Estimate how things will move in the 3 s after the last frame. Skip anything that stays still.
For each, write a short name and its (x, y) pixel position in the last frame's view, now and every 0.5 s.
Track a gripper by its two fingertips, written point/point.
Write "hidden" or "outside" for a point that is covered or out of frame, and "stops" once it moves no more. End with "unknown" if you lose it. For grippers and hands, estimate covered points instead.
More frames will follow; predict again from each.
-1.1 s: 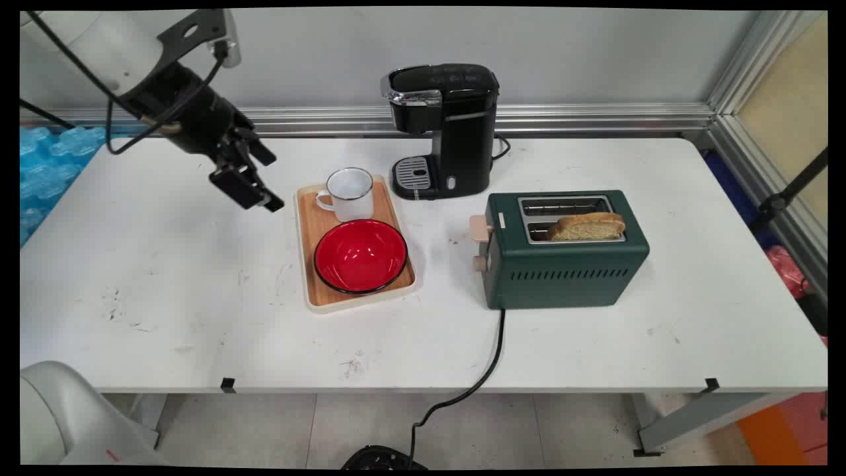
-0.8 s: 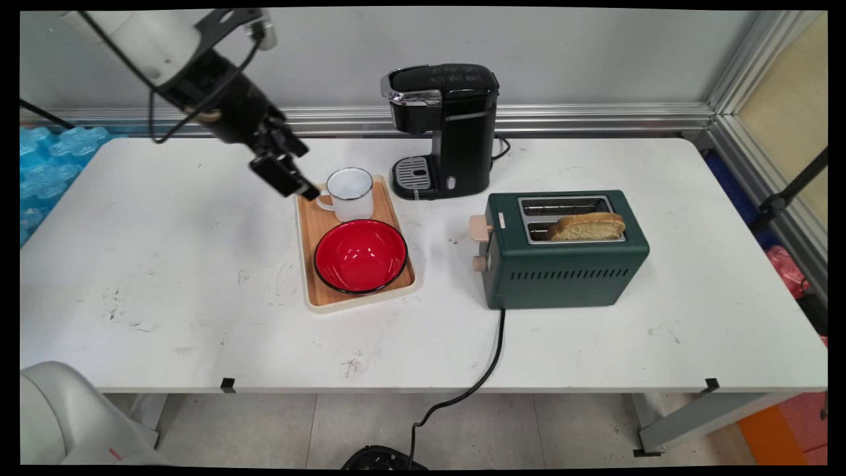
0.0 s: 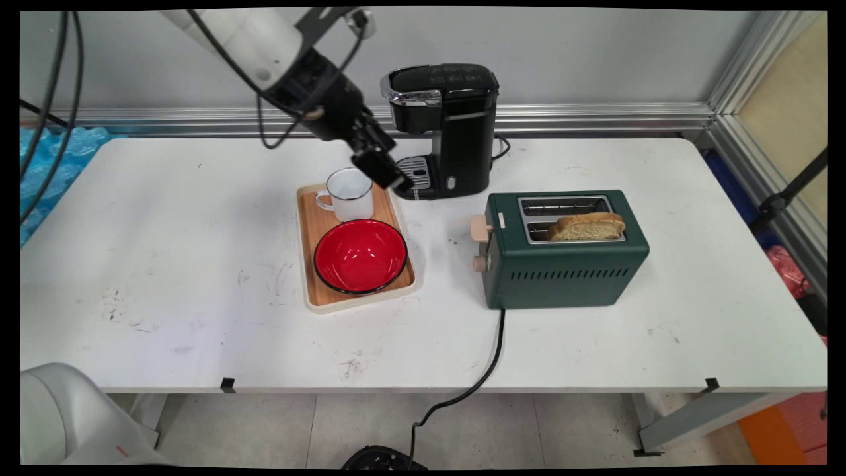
black robot gripper: (407, 188)/(391, 147) (451, 191)/(447, 174) (471, 201)/(478, 194) (482, 213)/(488, 208) (484, 222)/(489, 217) (484, 231)/(489, 226) (477, 244)/(482, 238)

